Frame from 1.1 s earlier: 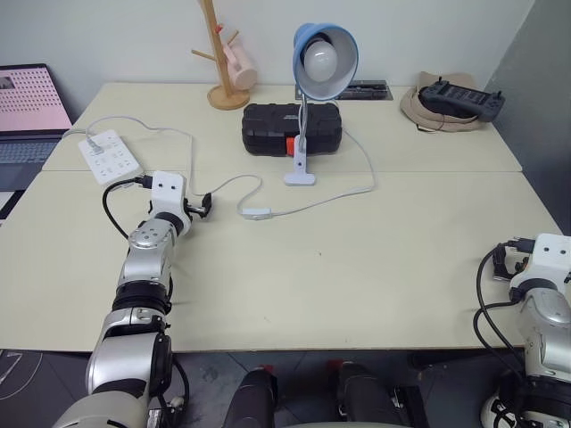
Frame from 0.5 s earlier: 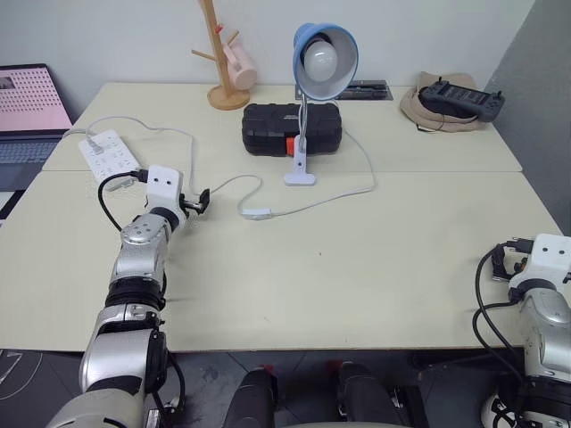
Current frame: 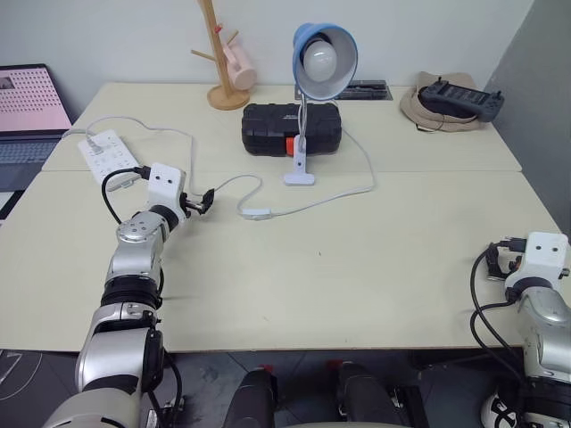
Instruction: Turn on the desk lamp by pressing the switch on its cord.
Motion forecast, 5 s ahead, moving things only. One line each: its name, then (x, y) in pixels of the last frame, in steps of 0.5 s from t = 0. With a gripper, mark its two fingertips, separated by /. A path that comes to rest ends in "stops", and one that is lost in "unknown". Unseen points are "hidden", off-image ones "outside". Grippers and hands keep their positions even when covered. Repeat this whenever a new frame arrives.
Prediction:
white inline cord switch: (256, 214) (256, 214) (256, 214) (256, 214) (259, 214) (286, 209) (344, 202) (359, 210) stops
left gripper: (203, 210)/(165, 202) (218, 216)/(192, 201) (234, 223)/(219, 201) (251, 229)/(247, 202) (253, 220)/(251, 211) (281, 219)/(278, 214) (343, 217)/(339, 218) (354, 228)/(350, 229) (355, 232)/(351, 232) stops
right gripper: (491, 267)/(534, 271) (446, 263)/(484, 257) (395, 260)/(427, 246) (344, 258)/(369, 235) (347, 255)/(374, 232) (354, 243)/(375, 231) (366, 218)/(372, 232) (357, 211)/(365, 225) (352, 216)/(360, 227) stops

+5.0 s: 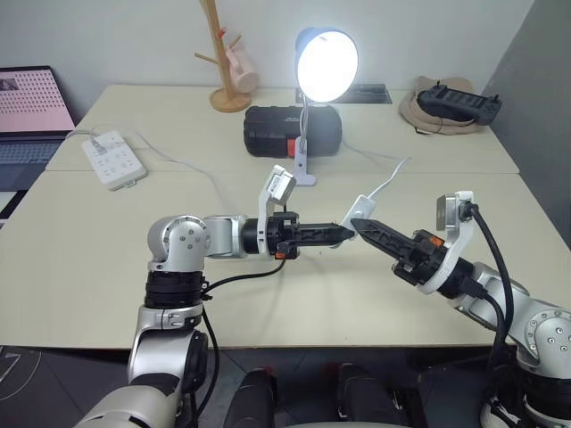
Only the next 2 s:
white inline cord switch: (358, 215) (342, 210) (322, 222) (321, 227) (321, 227)
left gripper: (355, 234)/(351, 234) (339, 226)/(335, 226) (314, 230)/(311, 221) (315, 236)/(315, 212) (284, 202)/(277, 167)
right gripper: (351, 219)/(357, 227) (368, 232)/(378, 245) (366, 246)/(398, 228) (372, 249)/(405, 234) (377, 246)/(407, 226)

